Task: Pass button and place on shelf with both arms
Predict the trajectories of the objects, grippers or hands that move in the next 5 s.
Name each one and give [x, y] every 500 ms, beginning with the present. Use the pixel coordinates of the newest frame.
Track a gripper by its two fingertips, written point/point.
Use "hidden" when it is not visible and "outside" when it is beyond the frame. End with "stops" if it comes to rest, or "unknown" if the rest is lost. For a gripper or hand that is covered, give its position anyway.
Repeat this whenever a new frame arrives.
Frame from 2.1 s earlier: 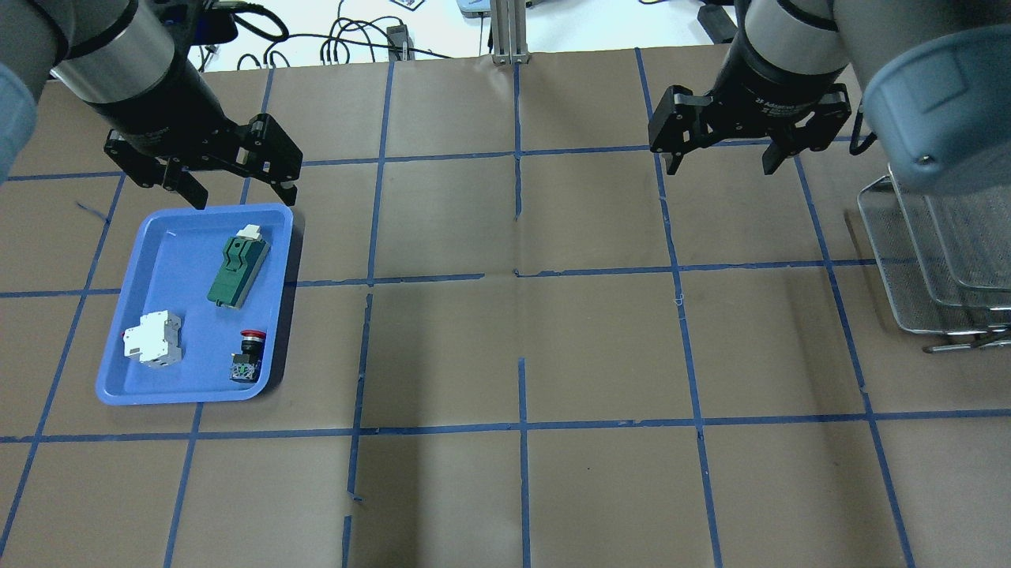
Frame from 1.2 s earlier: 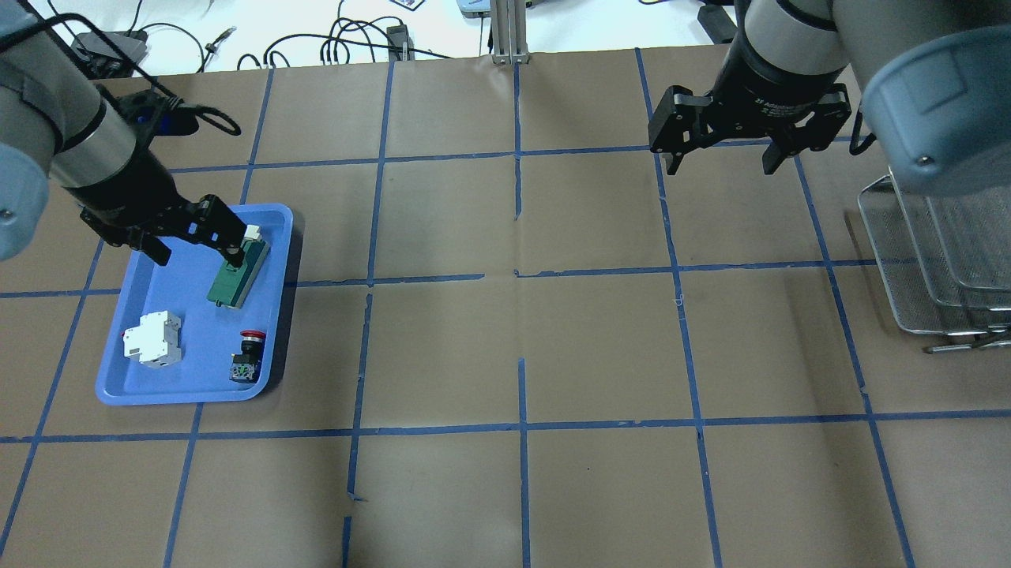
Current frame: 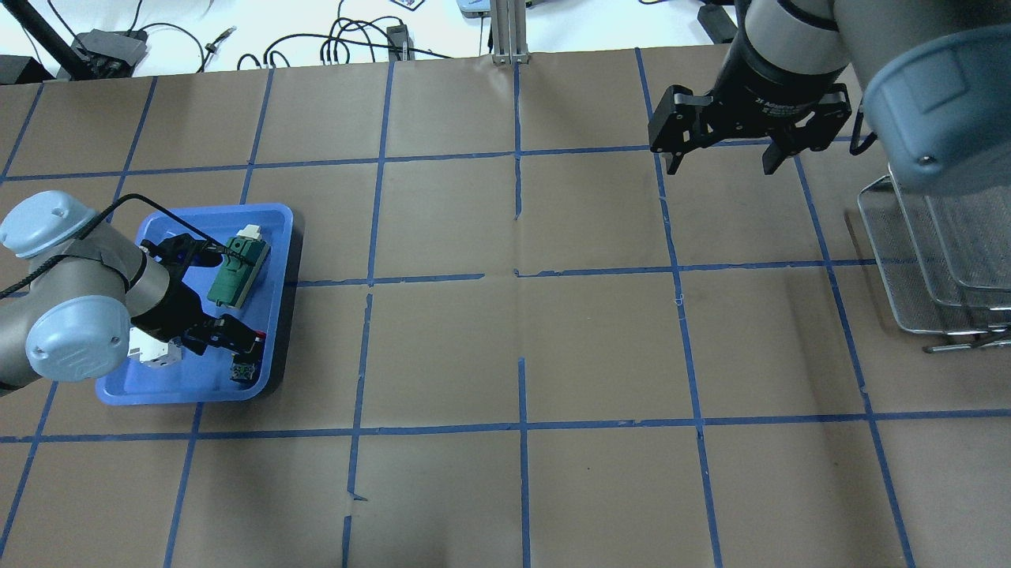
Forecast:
red-capped black push button: [248, 357] [248, 357] [248, 357] [248, 357] [248, 357] [248, 357] [247, 357] [239, 358] [226, 349] [234, 316] [352, 285]
robot's left gripper: [207, 348]/[255, 354] [209, 351]/[256, 356] [210, 355]/[258, 357] [205, 359]/[254, 359] [205, 360]/[254, 357] [207, 361]/[256, 358] [211, 366]/[259, 362] [224, 369]/[251, 367] [217, 361]/[240, 360] [218, 330]/[243, 333] [319, 273]/[343, 287]

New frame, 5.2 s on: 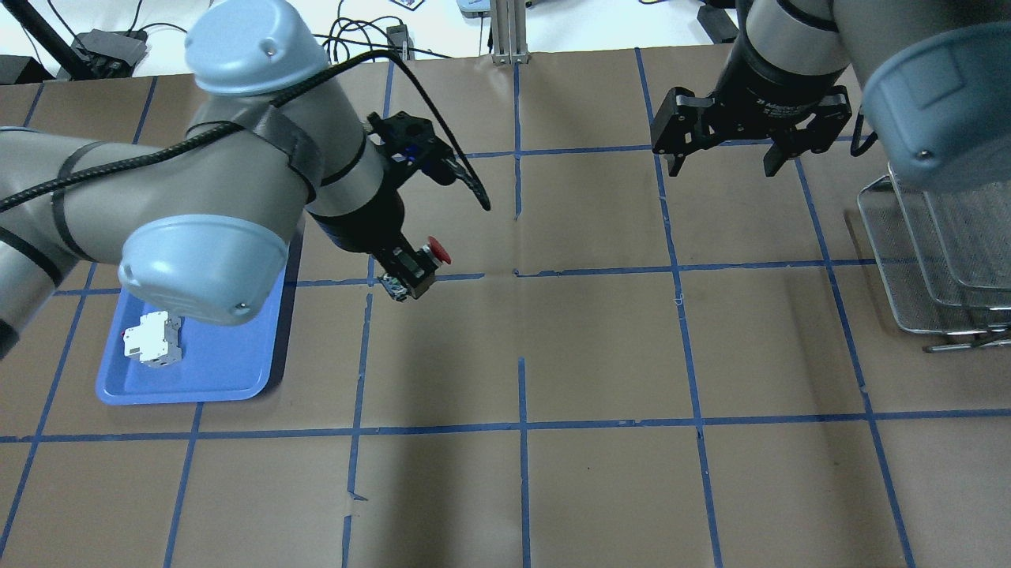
red-capped black push button: [415, 270] [544, 287] [604, 291] [594, 251] [598, 247] [600, 249] [602, 249] [603, 249] [605, 248] [606, 245] [681, 226]
robot's left gripper: [393, 271]/[415, 291] [524, 279]/[539, 310] [585, 279]/[597, 313] [579, 246]/[593, 277] [579, 242]/[593, 272] [582, 241]/[596, 272] [582, 240]/[596, 271] [582, 242]/[596, 272] [582, 242]/[597, 273] [579, 229]/[609, 283] [522, 207]/[561, 266]
robot's right gripper: [677, 168]/[766, 169] [709, 151]/[797, 155] [781, 123]/[856, 151] [766, 138]/[824, 187] [688, 167]/[721, 218] [621, 215]/[657, 253] [606, 229]/[643, 264] [606, 233]/[637, 261] [608, 242]/[624, 256] [609, 240]/[625, 254] [664, 227]/[684, 237]

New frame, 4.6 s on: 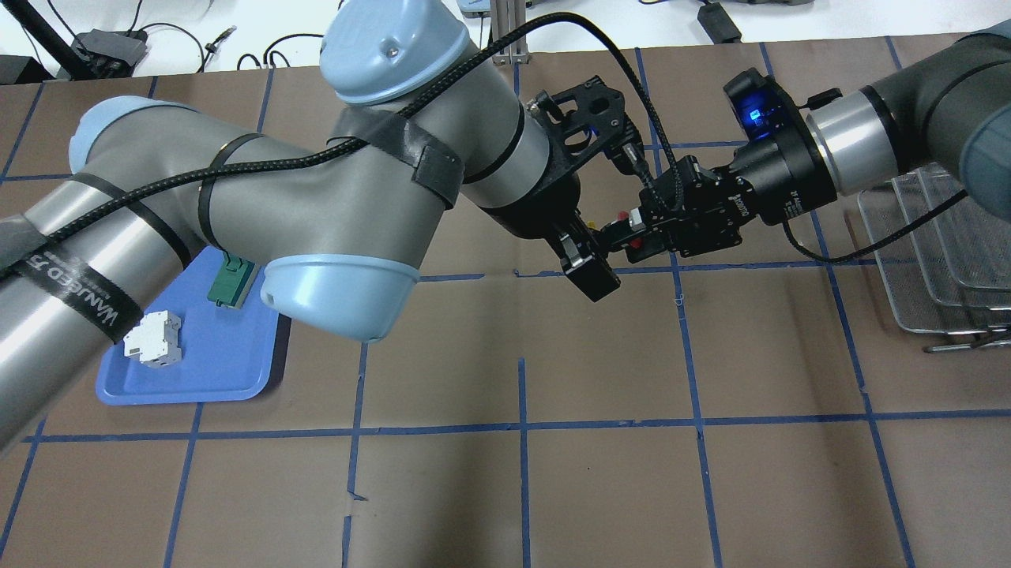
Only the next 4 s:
red-capped black push button: [607, 245] [690, 224] [838, 197] [983, 176] [1004, 207] [1003, 215] stops
robot's left gripper: [577, 226]/[609, 283] [508, 206]/[547, 262] [365, 205]/[418, 247] [281, 199]/[350, 219] [228, 191]/[305, 193] stops
robot's right gripper: [610, 239]/[626, 253] [676, 225]/[697, 233] [849, 198]/[880, 194] [1001, 178]/outside outside outside outside [964, 134]/outside [751, 127]/[829, 122]

